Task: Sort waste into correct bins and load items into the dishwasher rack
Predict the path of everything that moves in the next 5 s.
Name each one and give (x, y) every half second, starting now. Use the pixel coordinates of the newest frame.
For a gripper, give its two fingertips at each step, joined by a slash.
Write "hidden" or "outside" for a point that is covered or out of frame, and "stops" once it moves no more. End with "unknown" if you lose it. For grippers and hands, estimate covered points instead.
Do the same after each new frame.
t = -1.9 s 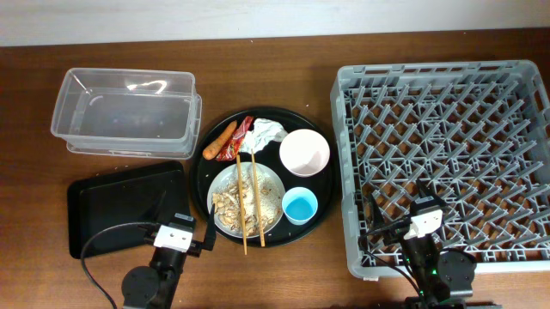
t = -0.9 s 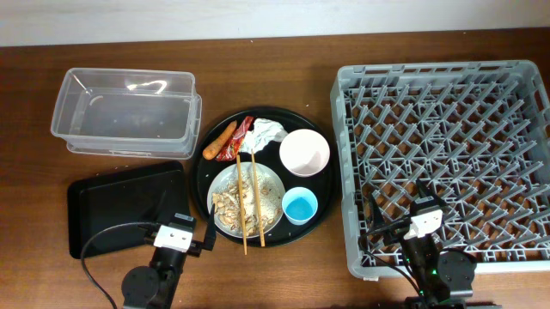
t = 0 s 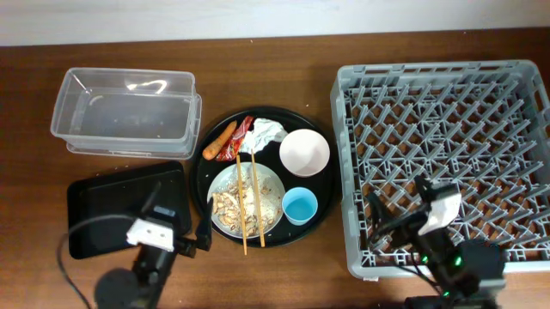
blue cup: (300, 206) (300, 206) (300, 206) (298, 201) (288, 176) (283, 159) (282, 155) (281, 151) (338, 149) (468, 172) (472, 185)
robot's left gripper: (161, 183)/(210, 198) (196, 137)/(239, 156) (257, 155)/(293, 174) (280, 187)/(301, 201) (285, 189)/(285, 189) (258, 142)/(258, 142) (265, 140)/(265, 140) (265, 142)/(265, 142) (256, 131)/(259, 137) (247, 128)/(258, 133) (246, 132)/(258, 134)
robot's right gripper: (371, 195)/(413, 182) (359, 155)/(396, 154) (356, 157)/(392, 158) (357, 162)/(393, 164) (357, 164)/(393, 166) (354, 157)/(388, 158) (315, 160)/(322, 135) (296, 172)/(298, 151) (335, 151)/(348, 142) (458, 179)/(476, 193) (455, 178)/(487, 209)

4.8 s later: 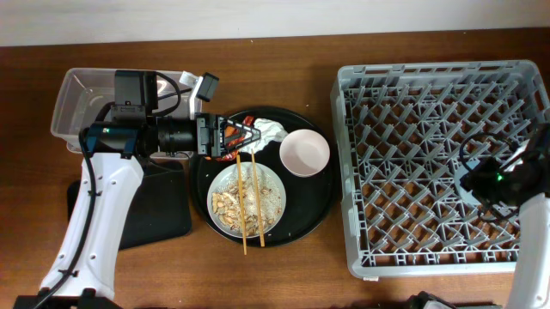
pale pink bowl: (304, 153) (304, 153) (303, 153) (301, 154) (299, 154) hidden hidden (451, 113) (447, 111) (442, 112) (419, 118)
robot's left gripper: (246, 130)/(258, 134) (245, 132)/(262, 137) (228, 137)/(265, 145) (173, 130)/(224, 134) (168, 133)/(220, 137) stops
robot's right gripper: (464, 186)/(481, 201) (458, 148)/(490, 180) (365, 152)/(389, 155) (311, 152)/(330, 150) (322, 156)/(322, 156) (374, 116)/(374, 116) (471, 124)/(471, 124) (459, 127)/(459, 127) (455, 120)/(455, 120) (454, 121)/(454, 121) (405, 136)/(436, 126)

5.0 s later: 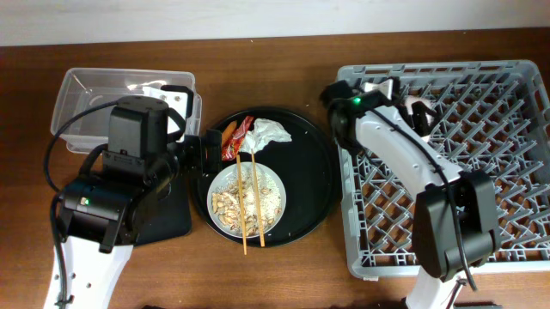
pale pink bowl: (417, 118) (409, 118) (405, 118) (405, 118) (405, 118) (405, 118) hidden hidden hidden (405, 118) (405, 118)
wooden chopstick: (258, 200) (258, 200) (258, 200) (258, 200) (259, 200) (300, 178) (359, 147) (356, 152) (353, 158) (351, 161) (351, 161)
robot's right gripper: (401, 137)/(434, 127) (309, 149)/(329, 145) (254, 193)/(267, 189) (253, 198)/(262, 196) (256, 198)/(257, 198) (275, 169)/(275, 169) (367, 150)/(367, 150) (304, 160)/(325, 157) (239, 198)/(250, 194) (239, 204)/(248, 202) (238, 205)/(246, 202)

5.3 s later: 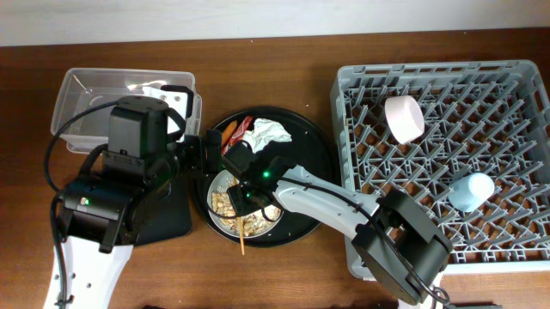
wooden chopstick: (238, 205) (255, 186) (271, 168) (278, 171) (317, 152) (373, 135) (364, 147) (356, 159) (352, 165) stops
robot's right gripper: (237, 203)/(246, 199) (239, 208)/(241, 207) (256, 181)/(257, 181) (265, 178)/(266, 178) (328, 145)/(328, 145) (368, 138)/(373, 139) (343, 140)/(363, 139) (363, 175)/(413, 161) (409, 172)/(464, 173) (382, 198)/(425, 196) (379, 192)/(420, 191)

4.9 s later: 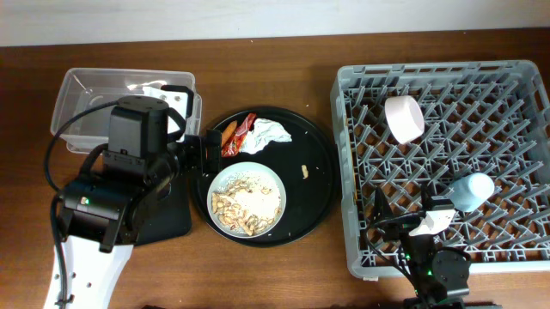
crumpled white napkin: (264, 135) (264, 135) (264, 135) (264, 135) hidden (261, 143) hidden (160, 123) stops
red wrapper: (237, 136) (237, 136) (237, 136) hidden hidden hidden (240, 139) (240, 139) (240, 139) (245, 142) (212, 105)
robot's left gripper: (168, 133)/(219, 137) (168, 133)/(219, 137) (207, 124)/(253, 130) (255, 123)/(280, 128) (267, 129)/(288, 134) (273, 136)/(273, 136) (181, 86)/(181, 86) (190, 105)/(224, 106) (236, 128)/(261, 136) (251, 138)/(251, 138) (211, 97)/(211, 97)

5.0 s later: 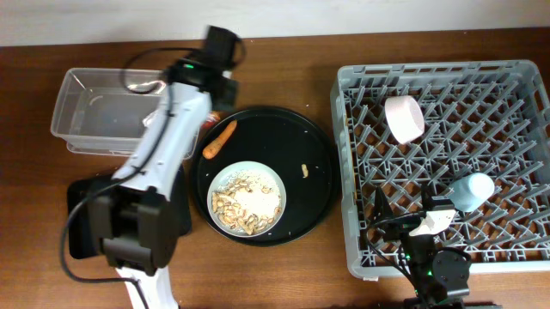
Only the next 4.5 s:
red wrapper: (212, 105) (181, 114) (168, 118) stops
carrot: (219, 140) (219, 140) (219, 140) (221, 141) (209, 151) (174, 169) (139, 187) (133, 198) (146, 204) (158, 210)
robot's left gripper: (211, 97)/(211, 97) (182, 103)/(206, 104) (213, 130)/(235, 134) (216, 142)/(230, 144) (223, 148)/(230, 150) (209, 120)/(217, 121) (133, 164)/(142, 161) (146, 213)/(150, 207) (156, 211)/(165, 199) (264, 181)/(279, 187)

